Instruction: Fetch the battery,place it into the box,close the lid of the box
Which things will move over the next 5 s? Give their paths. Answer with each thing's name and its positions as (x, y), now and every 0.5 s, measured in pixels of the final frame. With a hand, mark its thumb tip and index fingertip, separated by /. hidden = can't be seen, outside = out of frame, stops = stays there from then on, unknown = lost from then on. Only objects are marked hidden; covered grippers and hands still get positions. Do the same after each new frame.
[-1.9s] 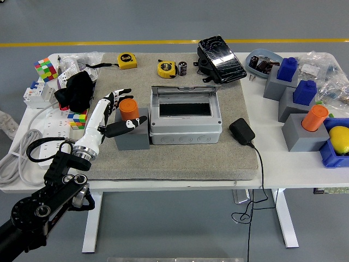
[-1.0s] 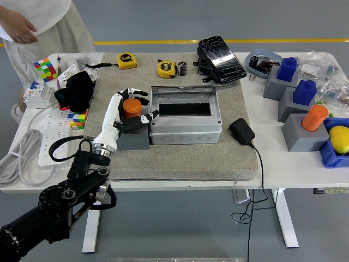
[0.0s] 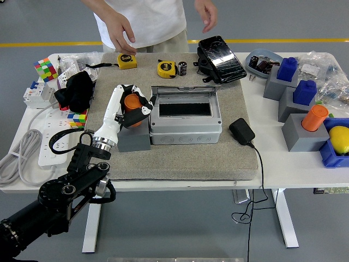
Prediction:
orange cylindrical battery: (134, 110) (166, 104) (187, 109) (178, 100) (177, 97) (179, 107) (191, 114) stops
transparent box lid: (185, 91) (185, 91) (185, 91) (184, 84) (185, 85) (185, 83) (185, 82) (185, 82) (185, 82) (185, 83) (185, 86)
white and black robot hand: (155, 97)/(150, 107) (193, 103)/(183, 108) (207, 117)/(200, 116) (196, 108)/(190, 106) (195, 103)/(191, 102) (196, 110)/(200, 92) (207, 110)/(213, 82) (204, 92)/(206, 56) (198, 91)/(190, 56) (201, 94)/(191, 61) (200, 103)/(192, 71)
human hand on the left: (134, 41)/(136, 51) (149, 51)/(144, 62) (154, 75)/(143, 89) (157, 76)/(149, 93) (156, 77)/(149, 93) (156, 76)/(149, 93) (156, 76)/(150, 93) stops
human hand on the right: (206, 23)/(204, 32) (221, 74)/(227, 87) (208, 86)/(220, 104) stops

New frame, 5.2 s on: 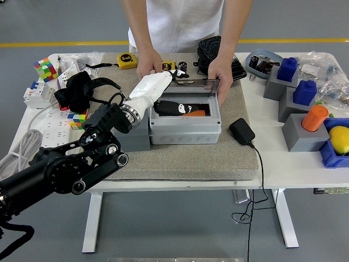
transparent box lid: (185, 87) (185, 94) (185, 104) stops
white and black robot hand: (198, 108)/(189, 76) (196, 120)/(187, 90) (197, 128)/(188, 100) (185, 89)/(172, 64) (135, 60)/(123, 47) (114, 51)/(105, 41) (114, 55)/(105, 45) (117, 63)/(109, 53) (121, 68)/(113, 58) (123, 70)/(116, 60) (125, 70)/(117, 60)
human hand on the left: (159, 77)/(150, 93) (160, 83)/(150, 92) (163, 82)/(150, 94) (73, 6)/(68, 8) (25, 22)/(17, 20) outside outside outside outside outside outside
human hand on the right: (207, 88)/(219, 104) (207, 88)/(219, 104) (207, 88)/(219, 104) (194, 55)/(200, 63) outside outside outside outside outside outside outside

